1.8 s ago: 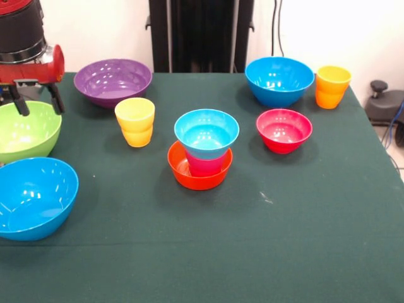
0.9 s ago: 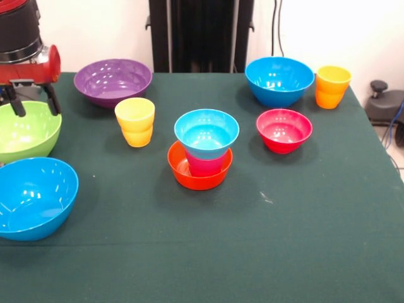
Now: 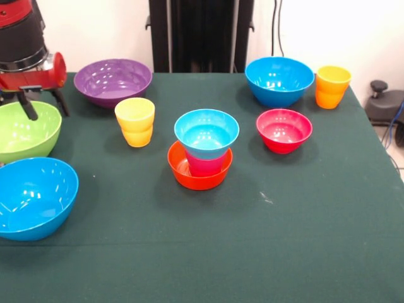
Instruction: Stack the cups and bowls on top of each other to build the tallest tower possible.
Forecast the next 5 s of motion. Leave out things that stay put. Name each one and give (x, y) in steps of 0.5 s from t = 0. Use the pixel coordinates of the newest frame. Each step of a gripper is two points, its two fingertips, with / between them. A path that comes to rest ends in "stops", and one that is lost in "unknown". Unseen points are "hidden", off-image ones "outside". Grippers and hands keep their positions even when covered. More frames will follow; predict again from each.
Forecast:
gripper: (66, 118)/(43, 120) (78, 124)/(55, 126) (81, 133)/(57, 136) (78, 140)/(54, 142) (84, 135)/(60, 138) (79, 121)/(57, 123) (72, 113)/(50, 115) (78, 110)/(57, 113) (84, 111)/(64, 114) stops

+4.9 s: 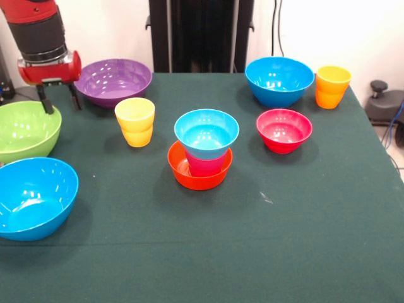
light green bowl: (24, 131) (25, 127) (26, 125) (27, 125) (26, 126) (24, 127) (23, 128) (23, 128) (25, 127) (29, 122) (21, 121)
gripper: (81, 112)/(60, 114) (87, 116)/(67, 119) (90, 121)/(70, 124) (90, 121)/(70, 124) (90, 121)/(70, 124) (87, 121)/(67, 124) (81, 119)/(60, 121) (71, 116)/(51, 118) (75, 117)/(56, 119) (83, 120)/(64, 122) (70, 120)/(66, 121)

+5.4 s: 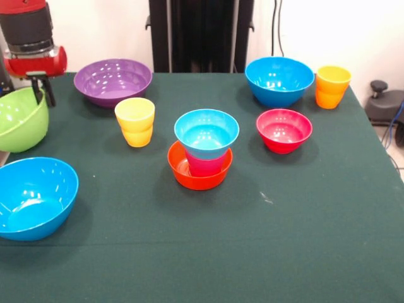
light green bowl: (14, 120) (9, 98) (11, 66) (30, 48) (88, 52) (149, 50) (172, 46) (164, 46) (165, 49) (173, 47) (179, 50)
gripper: (58, 112)/(57, 112) (48, 90)/(48, 90) (47, 57)/(47, 57) (66, 35)/(66, 35) (136, 36)/(136, 36) (199, 35)/(199, 35) (223, 37)/(223, 37) (211, 37)/(211, 37) (209, 47)/(209, 47) (221, 38)/(221, 38) (226, 42)/(226, 42)

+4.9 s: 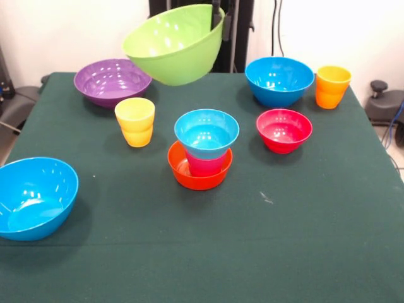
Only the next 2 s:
light green bowl: (175, 45) (191, 69) (197, 81) (193, 92) (190, 105)
gripper: (223, 36)/(223, 36) (240, 65)/(240, 65) (243, 82)/(243, 82) (237, 98)/(237, 98) (232, 115)/(232, 115)

